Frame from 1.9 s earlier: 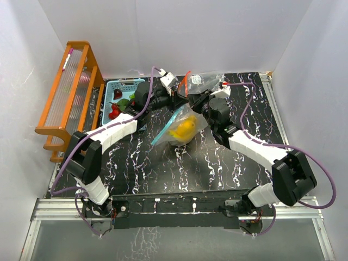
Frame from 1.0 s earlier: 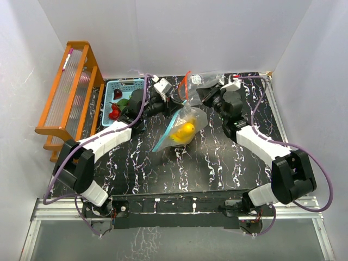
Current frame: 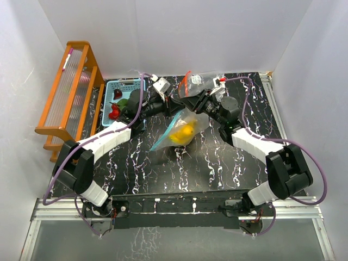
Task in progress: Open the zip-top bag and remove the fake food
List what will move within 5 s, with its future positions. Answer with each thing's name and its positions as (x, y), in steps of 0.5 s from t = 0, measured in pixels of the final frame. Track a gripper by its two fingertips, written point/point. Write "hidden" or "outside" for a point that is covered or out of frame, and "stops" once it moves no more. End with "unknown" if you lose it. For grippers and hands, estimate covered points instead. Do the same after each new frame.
robot's left gripper: (184, 105)/(184, 105) (185, 104)/(185, 104) (182, 108)/(182, 108) (176, 113)/(176, 113) (177, 112)/(177, 112) (178, 110)/(178, 111) (174, 114)/(175, 114) (176, 111)/(176, 111) (177, 111)/(177, 111) (176, 111)/(176, 111) (174, 114)/(174, 114)
robot's right gripper: (181, 99)/(183, 99) (187, 97)/(187, 97) (197, 90)/(197, 90) (196, 82)/(204, 86) (175, 107)/(177, 107) (181, 102)/(182, 102) (200, 88)/(204, 89) (179, 107)/(183, 104) (180, 109)/(180, 109) (184, 100)/(184, 100) (183, 108)/(187, 99)

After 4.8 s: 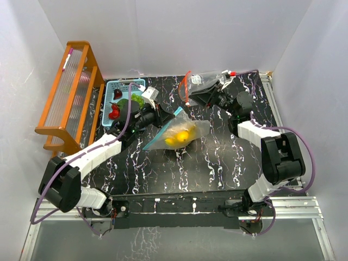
clear bag with blue zipper: (178, 132) (179, 130) (181, 128) (186, 125) (191, 122) (189, 120) (186, 118) stops
yellow fake fruit: (180, 136) (180, 134) (180, 132) (184, 128) (189, 125) (189, 124) (190, 123) (191, 122) (190, 123) stops
robot's left gripper: (174, 115)/(174, 115) (175, 111)/(175, 111) (175, 109)/(175, 109) (175, 109)/(175, 109) (175, 110)/(175, 110) (181, 101)/(181, 101) (183, 92)/(183, 92) (187, 98)/(188, 98) (189, 99)/(189, 99) (190, 102)/(190, 102) (188, 109)/(188, 109)
robot's right gripper: (190, 95)/(192, 93) (171, 125)/(174, 112) (177, 119)/(177, 118) (186, 106)/(186, 106) (196, 103)/(196, 103) (194, 99)/(202, 93) (178, 91)/(192, 94) (185, 83)/(200, 90) (185, 88)/(194, 92) (188, 91)/(188, 91) (189, 95)/(189, 95)

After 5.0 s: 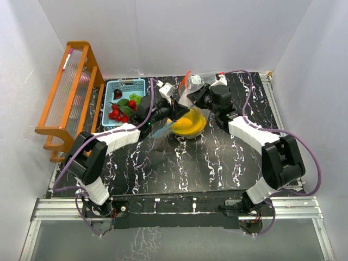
clear bag with blue zipper: (184, 118) (181, 120) (181, 120) (181, 120) (181, 120) (180, 123) (177, 131) (176, 130) (169, 132) (168, 129) (171, 124)
yellow fake fruit: (188, 123) (185, 125) (184, 125) (184, 126) (184, 125) (183, 127) (180, 133) (179, 132) (177, 131) (178, 128) (180, 127)
robot's left gripper: (188, 109)/(188, 109) (184, 117)/(184, 117) (182, 111)/(182, 111) (182, 110)/(182, 110) (182, 110)/(182, 110) (180, 113)/(180, 113) (175, 130)/(175, 130) (176, 106)/(181, 107) (155, 103)/(162, 102) (112, 106)/(123, 98) (112, 112)/(124, 103)
robot's right gripper: (189, 95)/(190, 95) (188, 88)/(196, 92) (179, 102)/(188, 103) (181, 102)/(182, 102) (181, 100)/(182, 100) (181, 102)/(181, 102) (193, 85)/(194, 86) (183, 95)/(195, 93) (166, 128)/(179, 122) (144, 145)/(158, 135) (148, 141)/(154, 136)

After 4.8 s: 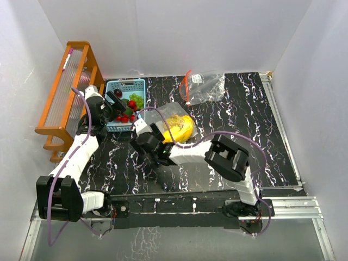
clear bag with blue zipper: (168, 127) (177, 117) (178, 114) (172, 120) (173, 119) (173, 115) (175, 113) (176, 114) (177, 115) stops
yellow fake fruit: (178, 129) (183, 124) (180, 125) (175, 133) (176, 132) (175, 126) (177, 121) (180, 123) (180, 125) stops
robot's left gripper: (112, 112)/(124, 103) (114, 111)/(125, 103) (141, 89)/(149, 89) (158, 89)/(156, 98) (169, 99)/(167, 103) (172, 103)/(172, 103) (172, 102)/(172, 102) (169, 101)/(169, 103) (168, 99)/(168, 99) (171, 100)/(171, 100) (171, 101)/(171, 101)
robot's right gripper: (141, 143)/(153, 133) (158, 130)/(158, 129) (182, 108)/(182, 107) (177, 112)/(177, 112) (178, 110)/(178, 110) (177, 109)/(182, 101) (175, 101)/(176, 101) (179, 101)/(179, 100) (179, 103)/(180, 102) (176, 101)/(180, 96) (175, 96)/(176, 95)

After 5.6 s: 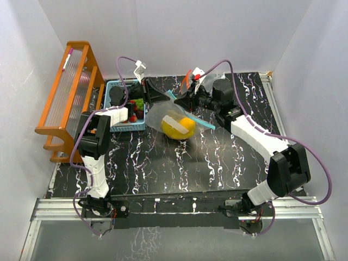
clear bag with blue zipper: (176, 118) (175, 122) (175, 125) (175, 125) (175, 124) (176, 126) (177, 132) (176, 126) (174, 123) (167, 118) (163, 113)
yellow fake fruit: (178, 127) (176, 130) (175, 132) (176, 132) (176, 131) (176, 133) (178, 136) (177, 133) (175, 131) (172, 128) (169, 126)
robot's left gripper: (169, 97)/(169, 97) (167, 95)/(167, 97) (177, 95)/(176, 100) (180, 98)/(180, 98) (178, 94)/(178, 94) (169, 87)/(169, 87) (161, 79)/(161, 80) (178, 96)/(177, 99) (177, 98)/(177, 98) (170, 91)/(170, 91) (157, 82)/(157, 82)
robot's right gripper: (176, 100)/(176, 100) (178, 105)/(178, 105) (178, 107)/(178, 106) (177, 107)/(177, 106) (177, 105)/(177, 104) (180, 111)/(180, 111) (182, 120)/(182, 120) (179, 107)/(180, 106) (180, 106)/(181, 106) (185, 110)/(185, 109) (192, 123)/(193, 122)

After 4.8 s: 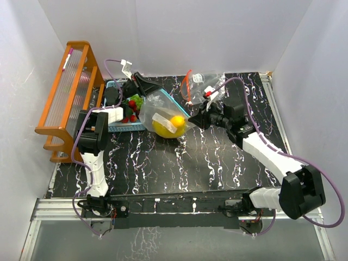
clear bag with blue zipper: (163, 114) (165, 112) (172, 122) (171, 123) (171, 124) (185, 112) (204, 111) (192, 125) (195, 122) stops
yellow fake fruit: (169, 126) (168, 125) (173, 131) (172, 132) (171, 132) (187, 124) (213, 120) (202, 129) (202, 129) (200, 130) (200, 133)
clear bag with orange zipper: (202, 88) (202, 88) (202, 88) (202, 88) (202, 88) (202, 88) (210, 85) stops
robot's left gripper: (161, 85)/(161, 85) (158, 81)/(158, 81) (175, 96)/(175, 96) (175, 98)/(175, 98) (176, 98)/(176, 98) (174, 87)/(172, 91) (170, 82)/(171, 84) (172, 100)/(175, 101) (180, 122)/(182, 123) (182, 122)/(185, 122) (183, 128)/(190, 128)
robot's right gripper: (189, 119)/(190, 118) (192, 126)/(198, 121) (190, 104)/(199, 99) (190, 119)/(196, 116) (185, 127)/(190, 124) (192, 101)/(192, 101) (208, 97)/(209, 97) (180, 131)/(180, 131) (182, 120)/(182, 119) (184, 113)/(185, 113) (185, 119)/(186, 119)

